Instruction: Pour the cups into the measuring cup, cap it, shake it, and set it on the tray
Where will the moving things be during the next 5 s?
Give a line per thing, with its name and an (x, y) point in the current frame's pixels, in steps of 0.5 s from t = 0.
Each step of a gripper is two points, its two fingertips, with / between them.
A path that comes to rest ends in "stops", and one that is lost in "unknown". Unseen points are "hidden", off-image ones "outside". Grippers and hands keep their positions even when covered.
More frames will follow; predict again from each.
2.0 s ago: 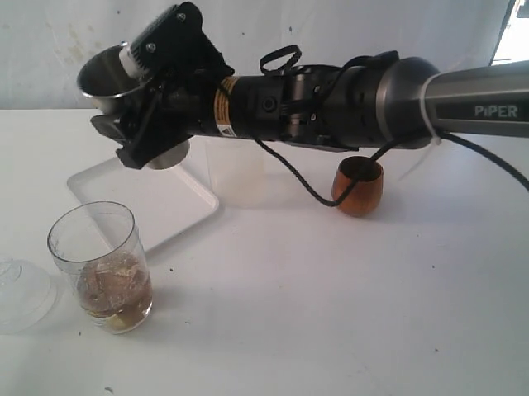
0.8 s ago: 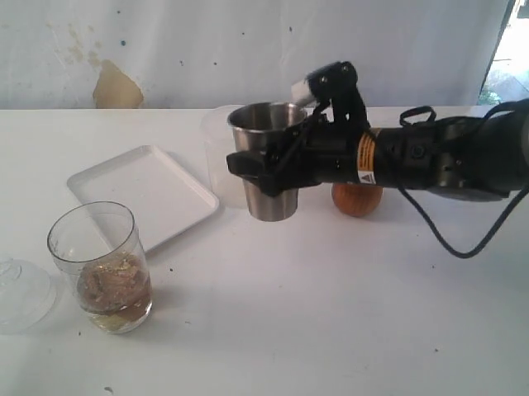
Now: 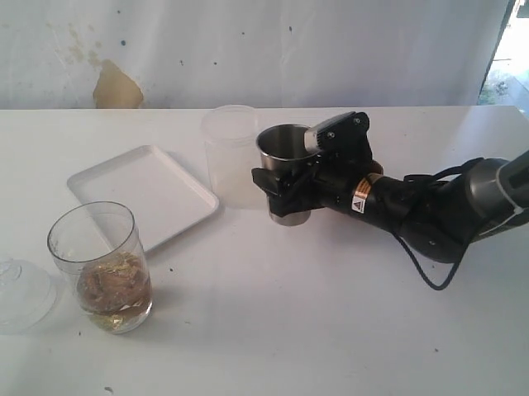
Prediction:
steel cup: (288, 174) (297, 186) (296, 188) stops
robot's right gripper: (255, 174)/(293, 154) (265, 183)/(303, 167) (262, 186)/(300, 169) (256, 189)/(306, 166) (251, 161)/(303, 135) (267, 96)/(329, 72) (350, 4)/(366, 1) outside outside outside outside

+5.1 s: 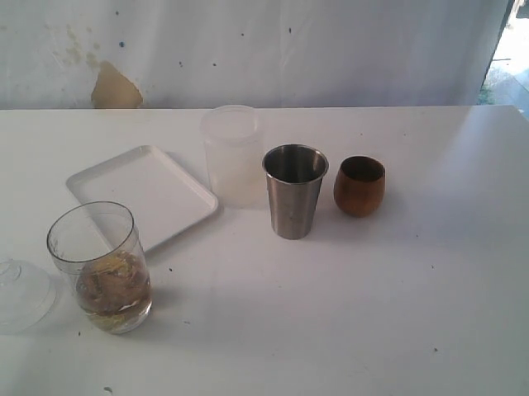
robot's left gripper: outside outside outside outside outside outside outside outside/(11, 263) outside/(30, 268) outside/(31, 273) outside/(22, 272)

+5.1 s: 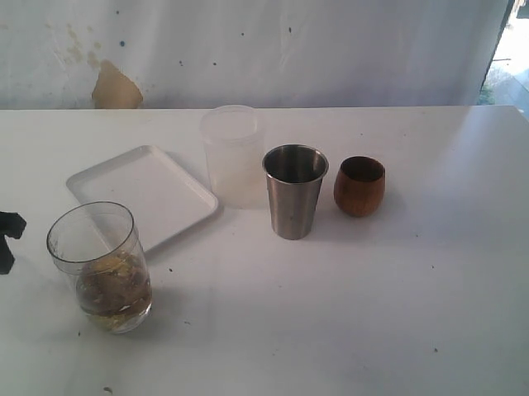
clear domed lid: (12, 288) (3, 186) (67, 186) (79, 201) (73, 214) (79, 211) (85, 215) stops
robot's left gripper: outside/(17, 263) outside (43, 157)/(79, 157) (33, 162)/(73, 165) (39, 185)/(77, 188) (43, 188)/(81, 190) (56, 188)/(93, 190) (62, 189)/(98, 192) (61, 189)/(105, 194) (63, 139)/(67, 140) (87, 161)/(87, 161)

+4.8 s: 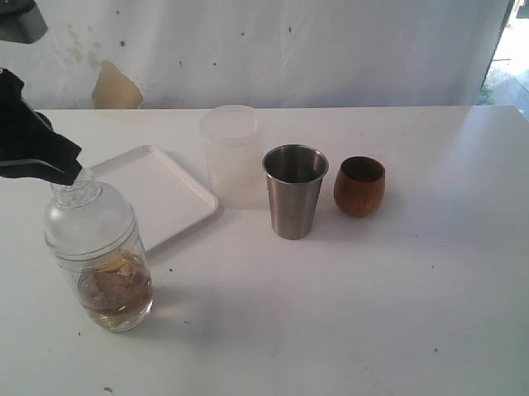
clear domed lid: (89, 215) (89, 216) (89, 217) (85, 220) (90, 218) (90, 215) (90, 215) (93, 212) (98, 207) (103, 202) (103, 201)
clear measuring cup with liquid and solid pieces: (104, 266) (103, 264) (102, 263) (99, 264) (103, 264) (103, 264) (103, 264) (105, 261) (109, 256) (113, 251) (114, 251)
robot's left gripper: (75, 174)/(75, 174) (88, 167)/(88, 167) (90, 181)/(90, 181) (81, 195)/(81, 195) (88, 199)/(88, 199) (87, 176)/(87, 176) (71, 162)/(71, 162) (68, 173)/(68, 173) (74, 199)/(74, 199) (51, 144)/(52, 144) (22, 198)/(88, 220)

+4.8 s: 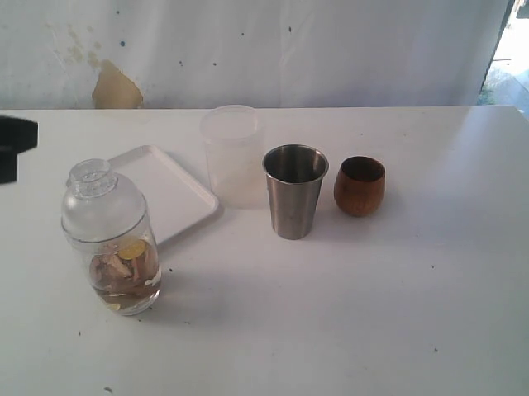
robot's left gripper: (37, 140)/(41, 141) (31, 217)/(101, 252) (69, 271)/(129, 310) (92, 271)/(151, 300) (81, 266)/(139, 304) (14, 211)/(90, 245) outside outside/(46, 242) (42, 258)/(109, 295) (85, 234)/(147, 264) (116, 217)/(174, 246)

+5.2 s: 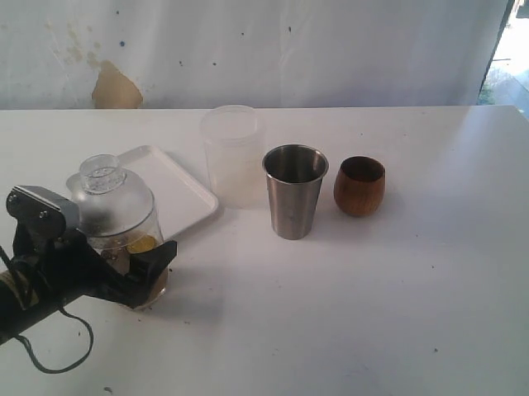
clear domed lid: (112, 196) (114, 195) (119, 191) (125, 119) (117, 104) (114, 104) (86, 94) (81, 76) (109, 50) (139, 54) (166, 67)
clear measuring cup with liquid and solid pieces: (122, 246) (124, 245) (127, 244) (141, 185) (128, 176) (120, 174) (94, 167) (85, 150) (101, 122) (114, 113) (125, 109)
robot's left gripper: (116, 219)/(174, 247) (116, 215)/(171, 241) (123, 218)/(171, 240) (104, 148)/(157, 168) (146, 150)/(193, 187) (121, 142)/(171, 170) (87, 134)/(141, 156) (82, 115)/(136, 135) (89, 79)/(140, 103) (126, 77)/(168, 112) (133, 66)/(170, 106)

